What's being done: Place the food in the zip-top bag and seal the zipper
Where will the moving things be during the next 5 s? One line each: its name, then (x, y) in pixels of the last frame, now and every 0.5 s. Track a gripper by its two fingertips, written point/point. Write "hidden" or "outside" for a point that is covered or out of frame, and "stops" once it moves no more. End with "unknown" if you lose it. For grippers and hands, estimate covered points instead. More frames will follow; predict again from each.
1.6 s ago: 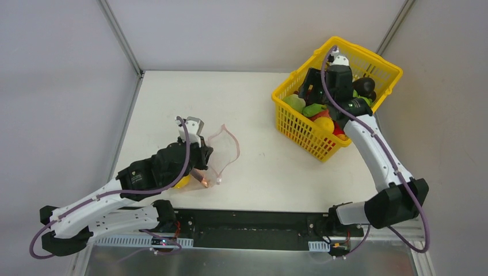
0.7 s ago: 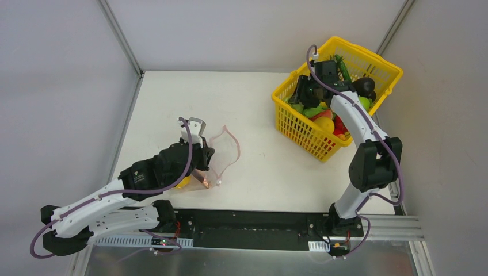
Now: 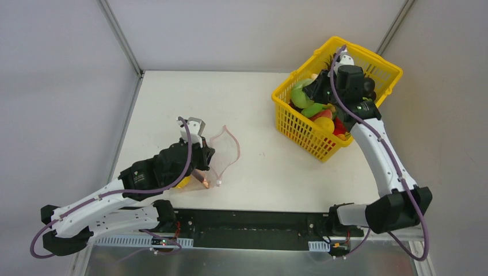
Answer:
light green cabbage: (303, 94) (281, 113) (254, 136) (233, 153) (230, 151) (219, 155) (209, 161) stops
robot's right gripper: (307, 89)/(310, 90) (297, 92)/(302, 93) (247, 137)/(251, 136) (231, 149)/(237, 147) (226, 147)/(239, 140) (223, 150)/(238, 141) (230, 144)/(245, 134) (246, 127)/(266, 122) (307, 89)/(328, 94) (314, 110)/(337, 116) (314, 119)/(335, 124)

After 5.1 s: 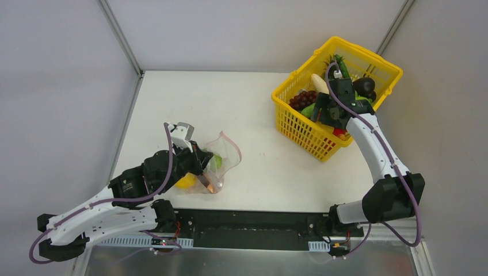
round yellow fruit: (323, 126) (323, 124) (324, 117) (315, 116) (285, 125) (253, 145) (231, 161) (217, 170) (215, 174) stops
robot's right gripper: (315, 119)/(332, 124) (314, 116)/(330, 121) (319, 103)/(334, 109) (311, 100)/(324, 106) (277, 113)/(285, 114) (243, 134)/(252, 133) (216, 154)/(230, 148) (212, 152)/(230, 144) (226, 151)/(238, 147) (228, 153)/(238, 149) (230, 150)/(240, 147)

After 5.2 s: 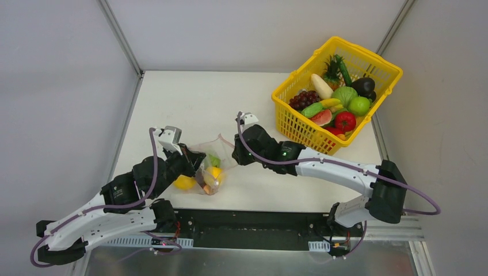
clear zip-top bag with pink zipper: (206, 165) (208, 152) (212, 150) (215, 149) stops
light green cabbage: (209, 162) (205, 150) (207, 149) (207, 149) (207, 150) stops
round yellow fruit: (213, 175) (209, 163) (215, 160) (218, 158) stops
light green cabbage: (345, 97) (345, 97) (345, 97) (345, 97) (343, 98) (343, 99) (344, 98) (342, 91) (334, 84) (307, 86) (267, 105)
yellow lemon: (185, 182) (199, 183) (208, 183) (202, 179) stops
long purple vegetable with orange tip: (201, 181) (203, 175) (210, 170) (208, 167) stops
robot's left gripper: (204, 152)/(204, 152) (178, 132)/(178, 132) (192, 134)/(192, 134) (205, 133)/(205, 133) (214, 134)/(214, 134) (214, 132)/(214, 132) (213, 134)/(213, 134) stops
robot's right gripper: (233, 154)/(235, 153) (222, 126)/(222, 126) (234, 120)/(235, 120) (264, 91)/(283, 93) (331, 79)/(350, 89) (340, 88)/(361, 95) (344, 91)/(352, 93) (343, 82)/(349, 85) (341, 80)/(347, 83) (320, 77)/(323, 80) (274, 97)/(276, 97)

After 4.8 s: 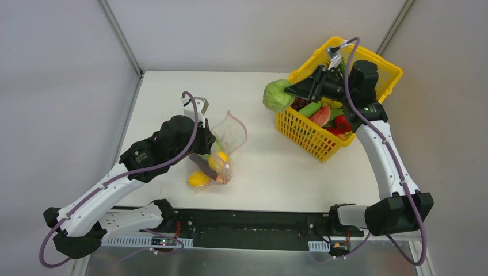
light green cabbage: (210, 152) (209, 152) (210, 153) (209, 154) (208, 154) (211, 154) (220, 152) (208, 151) hidden hidden hidden
light green cabbage: (278, 96) (244, 123) (236, 137) (226, 147) (225, 145) (223, 143) (221, 136) (210, 139) (214, 139) stops
yellow lemon: (199, 179) (199, 179) (201, 180) (196, 181) (196, 180) (203, 180) (223, 179) (198, 180) stops
long purple vegetable with orange tip: (207, 168) (206, 168) (207, 168) (203, 168) (203, 168) (207, 169) (220, 172) (202, 168) stops
robot's left gripper: (214, 137)/(214, 137) (221, 137)/(221, 137) (218, 136)/(218, 136) (212, 134)/(212, 134) (210, 134)/(210, 134) (207, 133)/(207, 133) (188, 132)/(188, 132) (198, 133)/(198, 133) (202, 132)/(202, 132) stops
robot's right gripper: (285, 89)/(287, 90) (248, 117)/(250, 115) (235, 128)/(245, 121) (242, 120)/(254, 109) (242, 131)/(252, 128) (244, 128)/(244, 128) (233, 119)/(233, 119) (238, 122)/(241, 122) (277, 87)/(293, 87) (315, 95)/(333, 102) (318, 106)/(334, 112)

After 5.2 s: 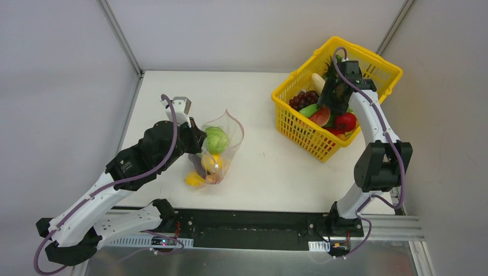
watermelon slice: (321, 117) (320, 117) (320, 117) (320, 118) (319, 117) (319, 116) (319, 118) (318, 117) (318, 112) (317, 103) (310, 95)
robot's right gripper: (320, 107)/(332, 112) (327, 107)/(327, 107) (330, 97)/(335, 99) (320, 108)/(332, 112) (324, 113)/(326, 114) (329, 104)/(329, 104) (320, 112)/(331, 116) (321, 117)/(324, 118) (328, 109)/(328, 109) (342, 98)/(342, 98) (331, 88)/(331, 88)

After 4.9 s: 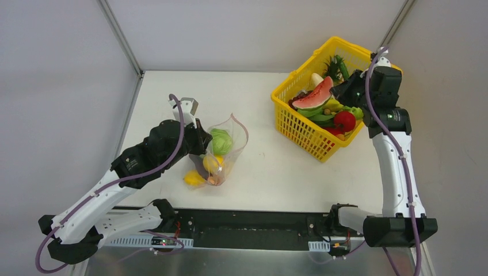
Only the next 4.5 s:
watermelon slice: (314, 95) (274, 106) (240, 127) (226, 142) (222, 149) stops
robot's right gripper: (333, 89)/(333, 89) (284, 94)/(284, 94) (247, 108)/(247, 108) (234, 129)/(234, 129) (225, 138)/(226, 138) (224, 142)/(234, 132) (282, 90)/(301, 90) (313, 91)/(329, 104) (311, 93)/(323, 109) (312, 101)/(318, 109)

